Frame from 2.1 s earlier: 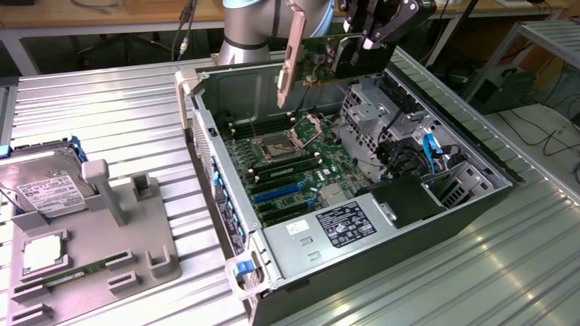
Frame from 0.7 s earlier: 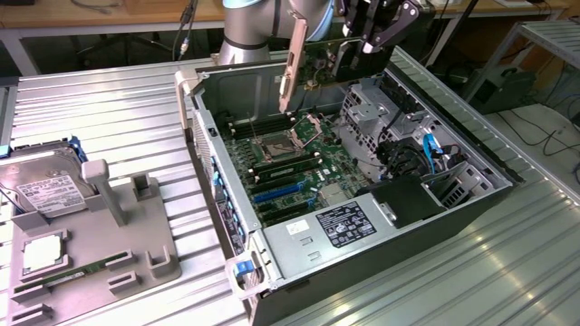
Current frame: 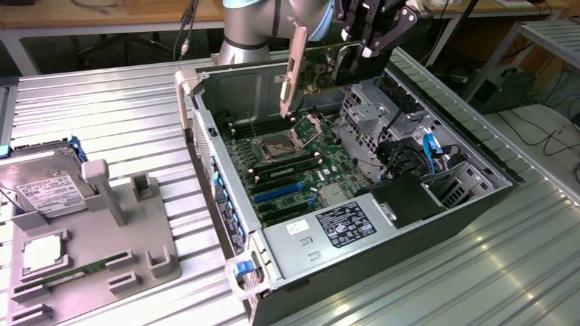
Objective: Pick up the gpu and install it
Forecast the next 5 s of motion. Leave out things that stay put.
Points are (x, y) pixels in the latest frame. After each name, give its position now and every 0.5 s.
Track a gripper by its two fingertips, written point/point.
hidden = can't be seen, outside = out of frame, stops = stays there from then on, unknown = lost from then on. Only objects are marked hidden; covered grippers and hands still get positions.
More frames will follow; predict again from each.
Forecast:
graphics card with metal bracket: (334, 68) (332, 72) (330, 77) (330, 81) (331, 83) (332, 86) (332, 88) (325, 102) (314, 119) (295, 132) (290, 141)
gripper: (347, 60)/(356, 68) (346, 64)/(354, 72) (344, 70)/(352, 78) (344, 74)/(352, 81) (344, 75)/(352, 83) (346, 78)/(353, 86) (345, 80)/(353, 88) (343, 84)/(350, 92) (331, 107)/(337, 115) (309, 125)/(314, 133) (300, 138)/(304, 146)

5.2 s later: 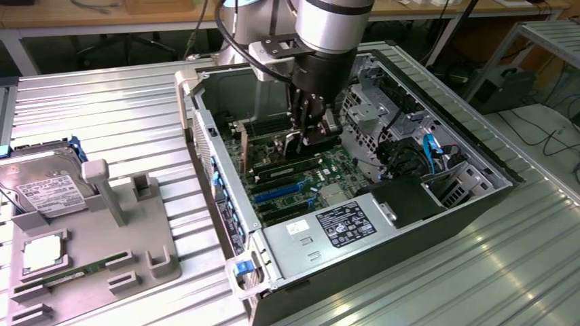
graphics card with metal bracket: (288, 144) (289, 148) (288, 150) (288, 153) (288, 154) (288, 156) (288, 157) (288, 160) (287, 163) (286, 166) (285, 169)
gripper: (299, 141)/(304, 149) (298, 143)/(303, 151) (298, 145)/(303, 153) (298, 147)/(302, 155) (297, 149)/(301, 157) (297, 150)/(301, 158) (297, 152)/(302, 160) (296, 155)/(301, 163) (295, 158)/(300, 166) (295, 161)/(300, 169) (294, 163)/(299, 171)

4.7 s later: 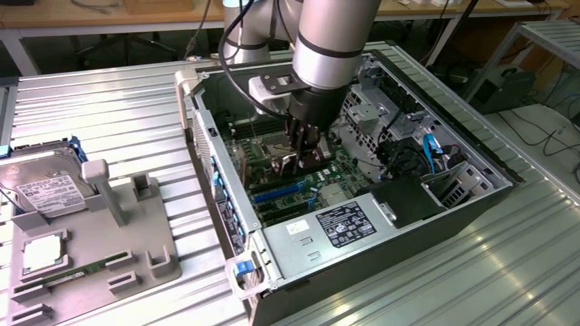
graphics card with metal bracket: (285, 168) (284, 170) (282, 173) (281, 176) (281, 177) (280, 179) (277, 180) stops
gripper: (295, 161)/(300, 169) (294, 164)/(298, 172) (292, 167)/(297, 175) (292, 168)/(296, 176) (291, 170)/(295, 178) (290, 171)/(294, 179) (288, 172)/(292, 180) stops

